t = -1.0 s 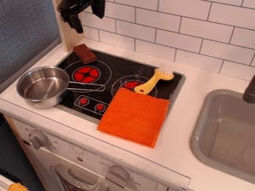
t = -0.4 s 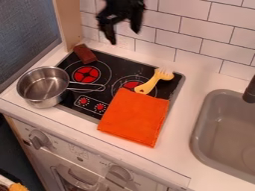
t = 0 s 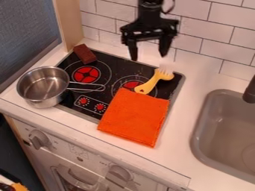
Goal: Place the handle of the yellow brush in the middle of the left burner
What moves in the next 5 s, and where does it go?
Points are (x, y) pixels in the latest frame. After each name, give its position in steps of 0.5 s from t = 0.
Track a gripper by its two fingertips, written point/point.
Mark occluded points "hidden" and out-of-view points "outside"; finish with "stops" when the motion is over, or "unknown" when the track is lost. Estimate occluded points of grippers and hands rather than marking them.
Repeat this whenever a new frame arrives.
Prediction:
yellow brush: (156, 79) (156, 79) (156, 79) (153, 78) (152, 77) (153, 78) (155, 79) (134, 66) (113, 53) (95, 46) (85, 63)
black robot gripper: (134, 60)/(163, 56) (151, 70)/(181, 73) (154, 71)/(184, 76) (145, 74)/(173, 79) (146, 77)/(170, 81) (149, 77)/(170, 81) (151, 78)/(171, 83) (129, 66)/(147, 66) (107, 54)/(123, 50) (88, 48)/(101, 40) (77, 66)/(89, 57)

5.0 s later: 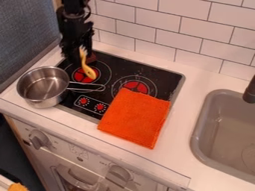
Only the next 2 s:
yellow brush: (85, 63) (82, 64) (81, 64) (81, 63) (76, 68)
black robot gripper: (77, 66)/(89, 57) (74, 68)/(86, 58) (76, 66)/(89, 55) (77, 63)/(93, 51) (84, 42)/(101, 29)

